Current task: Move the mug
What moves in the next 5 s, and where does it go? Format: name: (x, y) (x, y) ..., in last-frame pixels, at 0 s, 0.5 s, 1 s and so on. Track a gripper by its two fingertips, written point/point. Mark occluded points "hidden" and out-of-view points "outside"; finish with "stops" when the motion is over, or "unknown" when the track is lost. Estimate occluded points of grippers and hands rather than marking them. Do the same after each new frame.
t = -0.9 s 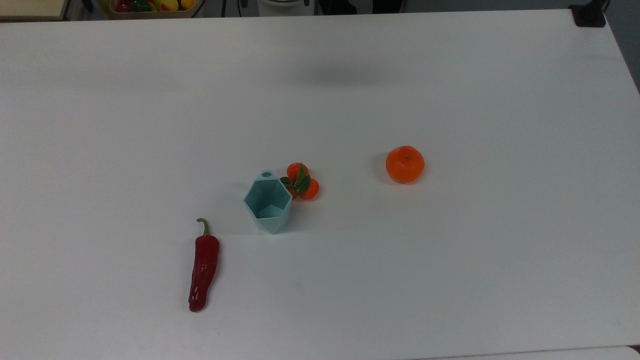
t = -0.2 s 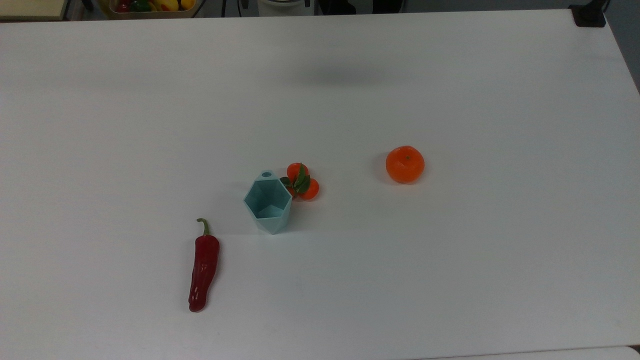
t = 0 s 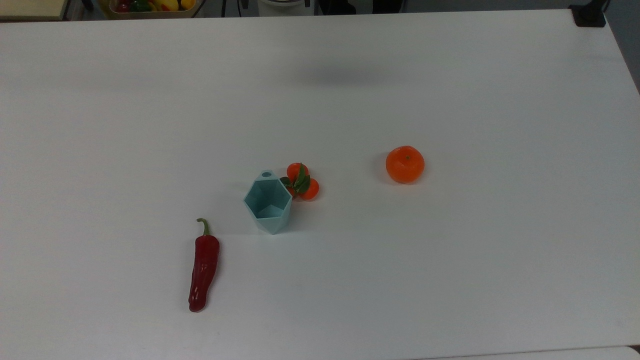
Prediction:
light blue hexagonal mug: (268, 203) (268, 203) (268, 203) (268, 203) (268, 203) (268, 203) (268, 203) (266, 203) (265, 203) (263, 201) (256, 179)
gripper: (248, 7)/(304, 5) (248, 15)/(303, 11) (238, 67)/(292, 65) (240, 114)/(292, 112) (243, 159)/(290, 157) (243, 174)/(288, 173) (250, 178)/(279, 177) (255, 184)/(275, 183) (258, 184)/(272, 184) (258, 184)/(271, 184) (250, 160)/(264, 159)

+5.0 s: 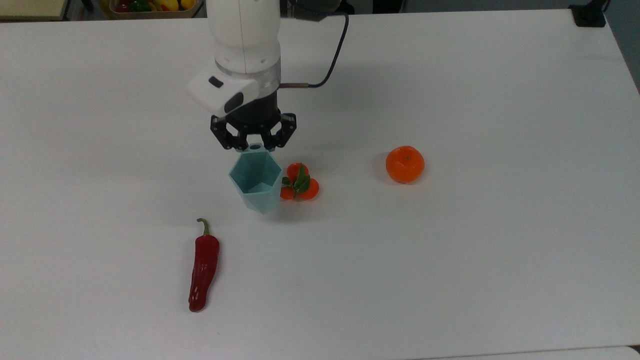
light blue hexagonal mug: (256, 179) (240, 106) (246, 53) (256, 52) (258, 66) (254, 82) (257, 86) stops
gripper: (250, 160)/(264, 160) (232, 85)/(248, 86) (238, 34)/(253, 34) (249, 34)/(261, 33) (251, 51)/(262, 49) (248, 66)/(260, 66) (248, 70)/(262, 70) (242, 69)/(268, 68) (243, 56)/(284, 56) (238, 21)/(286, 21) outside

